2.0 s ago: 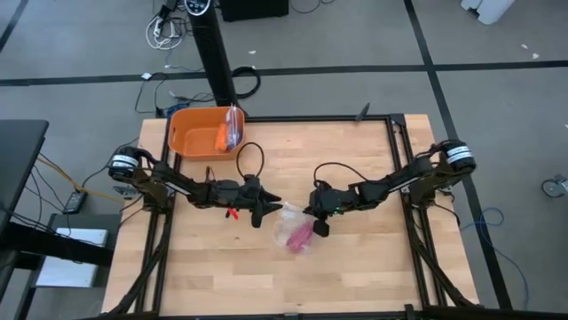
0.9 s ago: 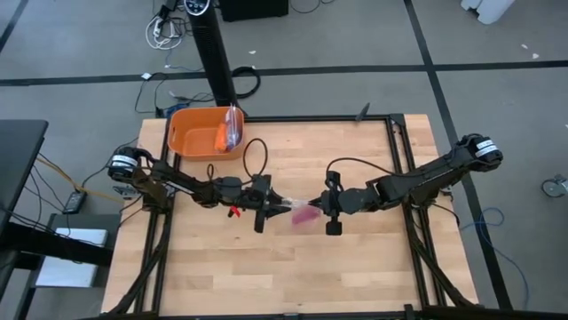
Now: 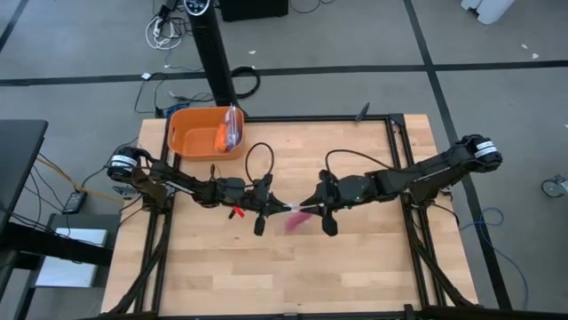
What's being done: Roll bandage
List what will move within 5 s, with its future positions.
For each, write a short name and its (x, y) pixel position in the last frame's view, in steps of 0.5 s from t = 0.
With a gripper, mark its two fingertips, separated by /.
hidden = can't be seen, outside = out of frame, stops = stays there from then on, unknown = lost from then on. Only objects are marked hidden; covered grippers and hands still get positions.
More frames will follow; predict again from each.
robot's left gripper: (291, 209)/(291, 209) (296, 215)/(296, 215) stops
robot's right gripper: (302, 211)/(302, 206) (297, 216)/(297, 208) (297, 212)/(297, 212) (297, 215)/(297, 215) (299, 218)/(299, 218) (302, 209)/(302, 205) (300, 217)/(300, 211) stops

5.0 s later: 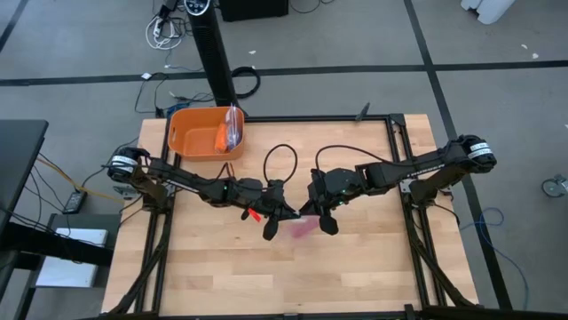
robot's right gripper: (300, 215)/(300, 213) (299, 215)/(298, 213) (300, 218)/(299, 211) (298, 213)/(298, 211) (300, 214)/(300, 213) (306, 215)/(305, 214) (313, 219)/(313, 218) (320, 224)/(320, 223) (327, 228)/(327, 227) (332, 233)/(332, 232) (338, 231)/(337, 220)

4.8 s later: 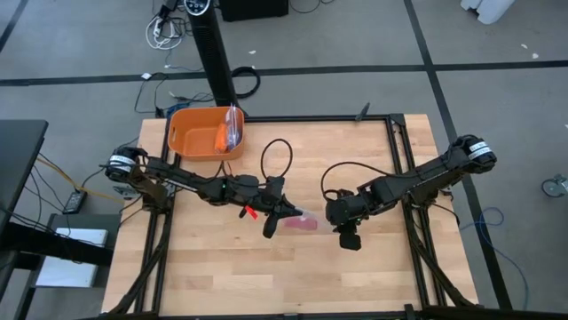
clear bag with pink bandage: (302, 221) (303, 221) (304, 221) (304, 219) (302, 212) (290, 186) (279, 161) (285, 158) (287, 161) (284, 156) (271, 145)
orange plastic bin: (206, 132) (206, 132) (206, 132) (206, 132) (206, 132) (206, 132) (206, 132) (208, 134) (223, 138) (242, 142) (246, 144)
clear bag with orange bandage: (229, 131) (229, 131) (229, 131) (229, 131) (229, 131) (229, 131) (229, 131) (233, 131) (250, 135) (268, 140) (270, 143)
robot's left gripper: (302, 213)/(302, 213) (301, 214)/(301, 214) (301, 214)/(301, 214) (302, 208)/(302, 209) (274, 177)/(276, 182) (222, 156)/(225, 159) (221, 141)/(222, 141) (216, 131)/(216, 131) (252, 142)/(252, 142) (269, 151)/(269, 152) (222, 139)/(222, 139)
robot's right gripper: (334, 231)/(334, 226) (342, 223)/(342, 208) (319, 218)/(318, 205) (314, 216)/(313, 216) (311, 208)/(311, 208) (291, 174)/(291, 174) (293, 160)/(293, 160) (294, 160)/(294, 160) (295, 162)/(295, 162) (303, 160)/(303, 160) (277, 144)/(277, 144)

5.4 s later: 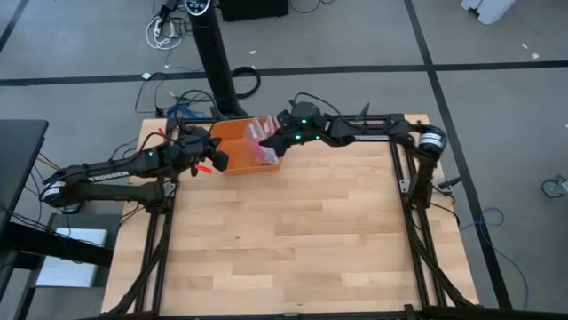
clear bag with pink bandage: (264, 143) (259, 146) (259, 146) (264, 147) (274, 148) (283, 149) stops
orange plastic bin: (245, 145) (246, 145) (246, 145) (253, 146) (263, 147) (272, 148) stops
clear bag with orange bandage: (269, 143) (270, 143) (270, 143) (277, 144) (287, 144) (297, 145) stops
robot's left gripper: (221, 139)/(221, 139) (221, 139)/(221, 139) (222, 143)/(222, 143) (235, 145)/(235, 145) (238, 141)/(238, 142) (262, 143)/(262, 143) (267, 165)/(267, 165) (246, 189)/(246, 189) (224, 187)/(224, 187) (224, 189)/(224, 189) (223, 181)/(223, 181)
robot's right gripper: (262, 143)/(262, 143) (260, 147)/(260, 147) (261, 149)/(264, 147) (282, 140)/(286, 133) (310, 148)/(311, 148) (315, 151)/(315, 150) (323, 173)/(323, 173) (341, 186)/(341, 186) (358, 189)/(358, 189) stops

